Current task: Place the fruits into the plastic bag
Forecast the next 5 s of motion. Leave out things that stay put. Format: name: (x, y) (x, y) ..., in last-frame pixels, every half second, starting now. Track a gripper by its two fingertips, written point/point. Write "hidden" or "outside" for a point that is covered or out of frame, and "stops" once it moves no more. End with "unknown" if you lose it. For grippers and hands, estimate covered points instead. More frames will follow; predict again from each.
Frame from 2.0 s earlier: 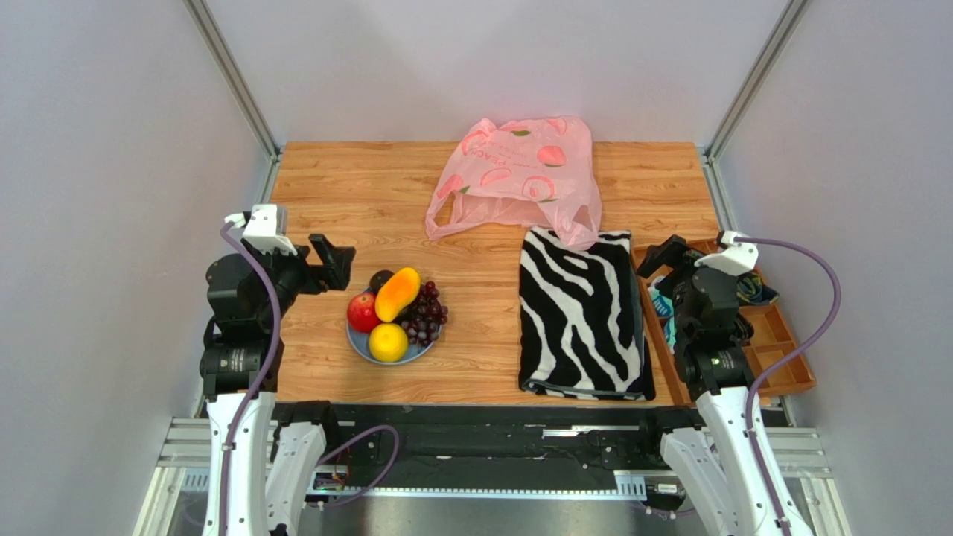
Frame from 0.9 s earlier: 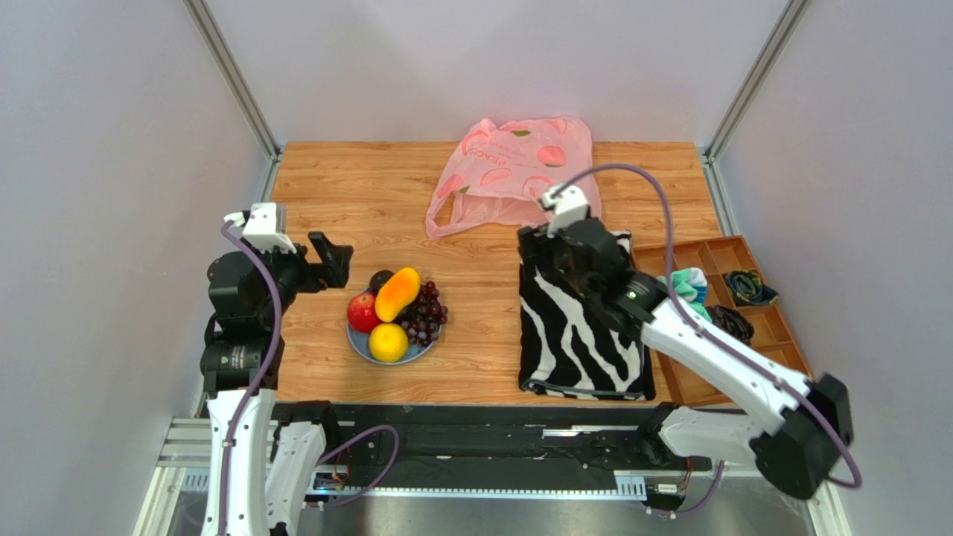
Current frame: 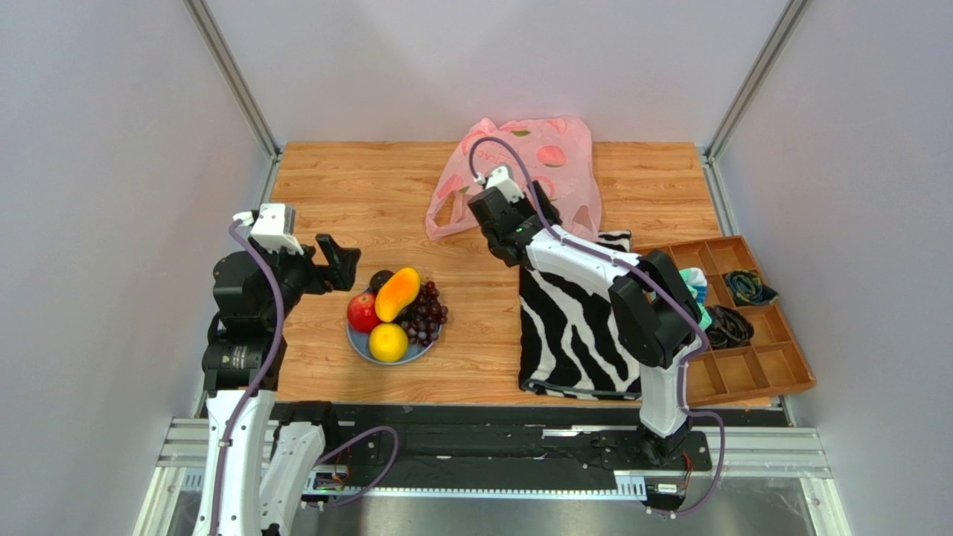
pink plastic bag: (521, 179) (524, 179) (517, 180) (502, 202) (510, 251) (532, 251) (531, 247) (526, 239) (519, 231) (505, 209) (461, 189)
robot's left gripper: (316, 247)/(359, 249) (317, 247)/(359, 249) (335, 244)/(373, 244) (350, 220)/(384, 221) (409, 237)/(437, 241) (434, 270)/(459, 272) (471, 292)/(495, 291) (483, 311)/(508, 307) (481, 321)/(508, 314) (493, 283)/(493, 283) (414, 209)/(414, 209)
robot's right gripper: (528, 225)/(557, 211) (564, 221)/(587, 215) (557, 209)/(557, 209) (531, 179)/(531, 179) (533, 162)/(533, 162) (546, 160)/(546, 160) (547, 160)/(547, 160) (547, 160)/(547, 160) (546, 166)/(546, 166) (554, 174)/(554, 174) (528, 190)/(528, 190)

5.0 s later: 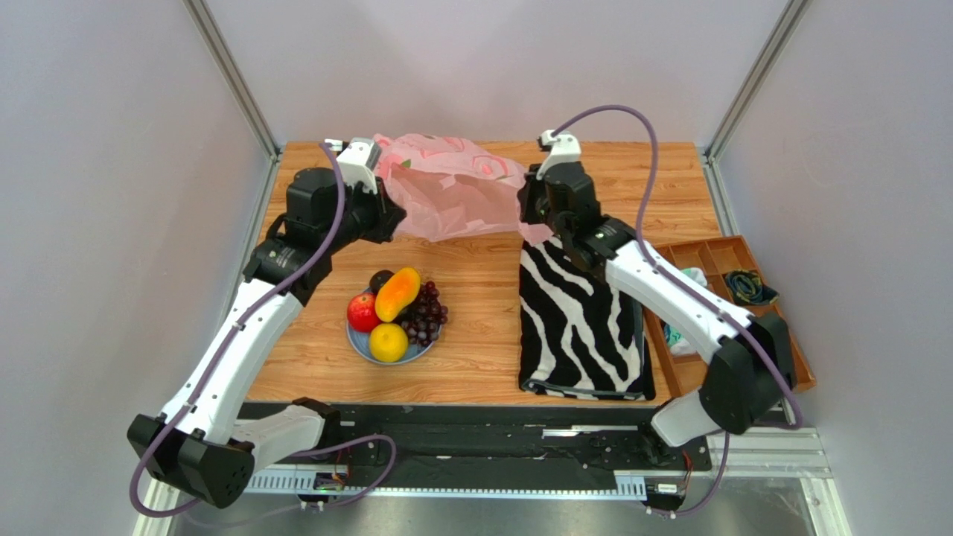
pink plastic bag: (454, 188) (433, 213) stops
orange mango: (396, 293) (396, 293) (396, 293) (396, 293) (396, 293) (396, 293) (396, 294) (395, 295) (396, 295) (403, 288) (431, 242)
robot's left gripper: (405, 211)/(405, 211) (379, 246)/(379, 246) (379, 250)/(379, 250) (376, 249)/(376, 249) (375, 249)/(375, 249) (375, 250)/(375, 250) (376, 250)/(376, 250) (376, 250)/(376, 250) (376, 250)/(376, 250) (377, 250)/(377, 250) (391, 249)/(391, 249)
robot's right gripper: (520, 194)/(520, 194) (482, 210)/(514, 205) (443, 238)/(474, 232) (399, 295)/(427, 292) (398, 285)/(426, 286) (396, 282)/(422, 284) (394, 283)/(419, 286) (396, 279)/(410, 281) (396, 280)/(410, 282) (404, 276)/(418, 278) (441, 229)/(457, 231)

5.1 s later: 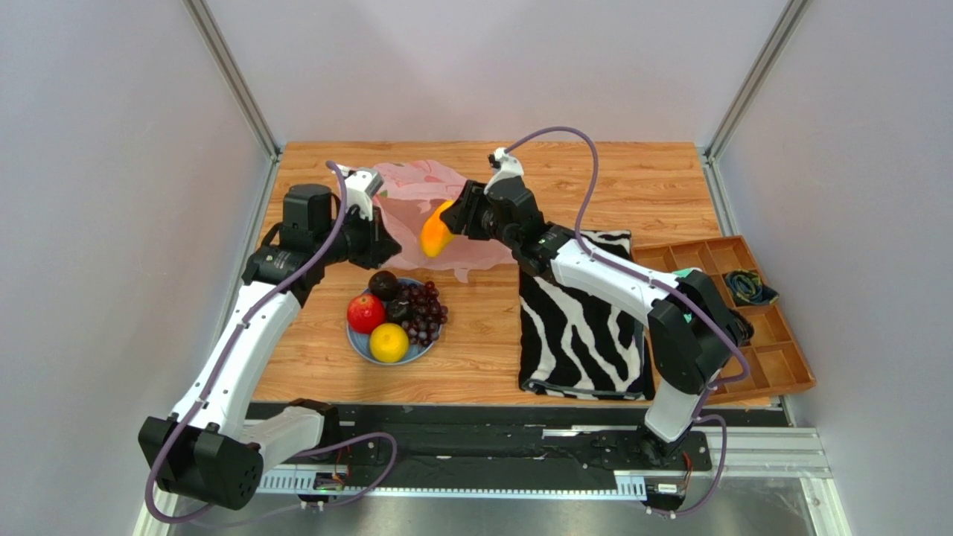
pink plastic bag: (435, 217) (484, 221) (479, 229) (467, 222) (464, 217) (459, 225) (453, 239) stops
orange mango: (439, 228) (451, 217) hidden hidden hidden (487, 223) hidden hidden hidden hidden hidden
robot's left gripper: (400, 247)/(400, 247) (445, 248)/(445, 248) (426, 238)/(426, 238) (387, 234)/(387, 234) (385, 240)/(385, 240) stops
robot's right gripper: (443, 216)/(460, 218) (457, 203)/(477, 202) (474, 228)/(492, 226) (479, 222)/(500, 219) (449, 214)/(483, 211) (428, 216)/(458, 213) (415, 235)/(436, 221) (401, 309)/(420, 291) (414, 326)/(430, 317) (435, 315)/(450, 309) (433, 313)/(446, 308)

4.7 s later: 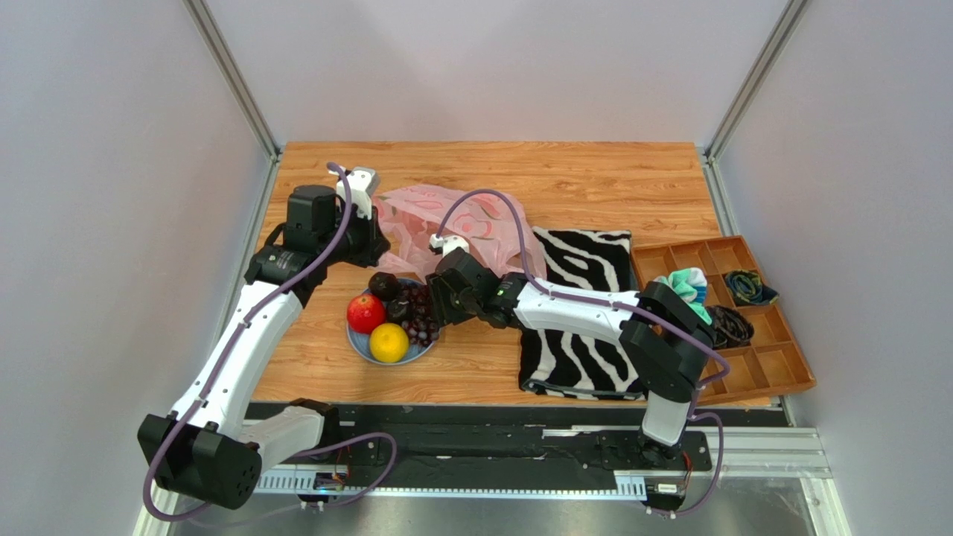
bunch of purple grapes: (421, 314) (421, 314) (421, 314) (421, 314) (421, 314) (421, 314) (424, 317) (423, 317) (415, 330) (421, 324) (446, 284)
robot's right gripper: (434, 314)/(448, 309) (432, 313)/(445, 308) (430, 312)/(443, 306) (429, 310)/(442, 305) (426, 309)/(439, 304) (429, 309)/(436, 306) (435, 309)/(435, 309) (432, 301)/(432, 301) (423, 312)/(423, 312) (420, 308)/(420, 307) (453, 262)/(453, 262)

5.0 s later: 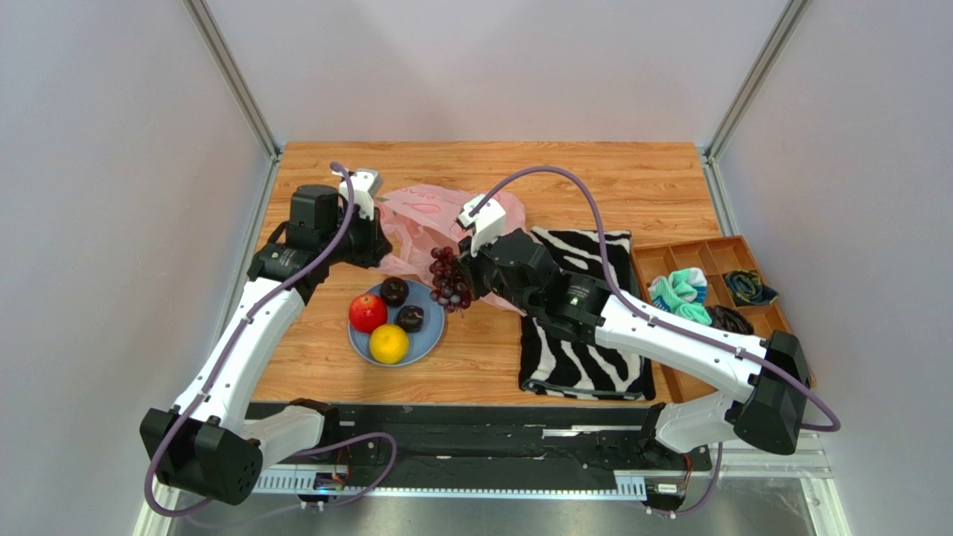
pink plastic bag: (456, 243) (456, 243) (457, 241) (461, 238) (464, 235) stops
bunch of purple grapes: (448, 280) (450, 265) (454, 250) hidden hidden (474, 240) (474, 240) (475, 240) (476, 235) stops
robot's right gripper: (456, 260)/(456, 260) (467, 233)/(467, 233) (462, 239)/(462, 239) (473, 198)/(473, 198) (464, 215)/(464, 215) (464, 216)/(481, 210) (457, 230)/(477, 222) (435, 223)/(453, 214) (406, 313)/(420, 301) (411, 319)/(426, 314) (422, 312)/(438, 310)

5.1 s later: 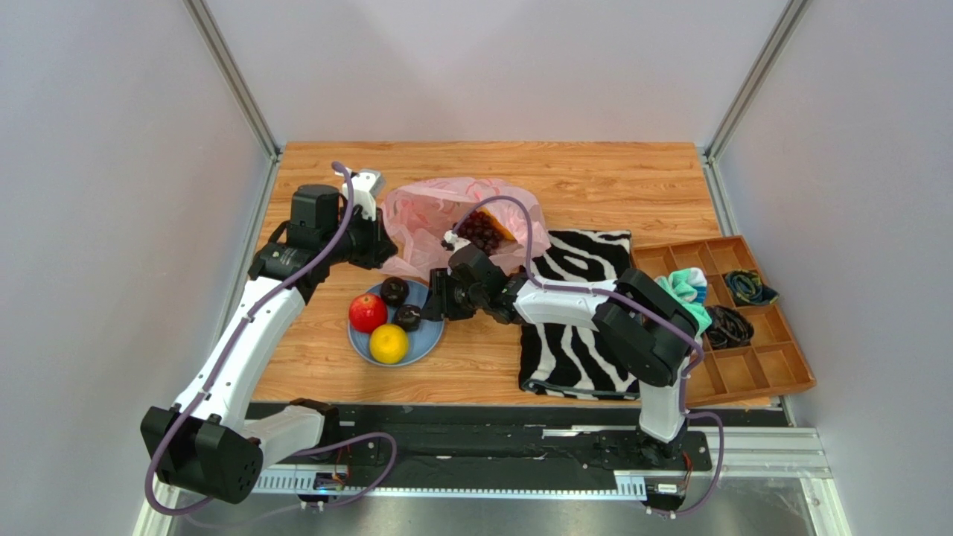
dark round fruit: (407, 317) (407, 317) (406, 319) (405, 319) (401, 316) (409, 314) (404, 327) (408, 297) (445, 236) (455, 234) (454, 254)
robot's right gripper: (422, 314)/(437, 313) (415, 310)/(430, 310) (409, 307)/(423, 307) (408, 311)/(418, 310) (413, 311)/(413, 311) (424, 309)/(424, 309) (418, 322)/(418, 322) (422, 292)/(422, 292) (464, 235)/(464, 235) (467, 229)/(467, 229) (465, 250)/(465, 250)

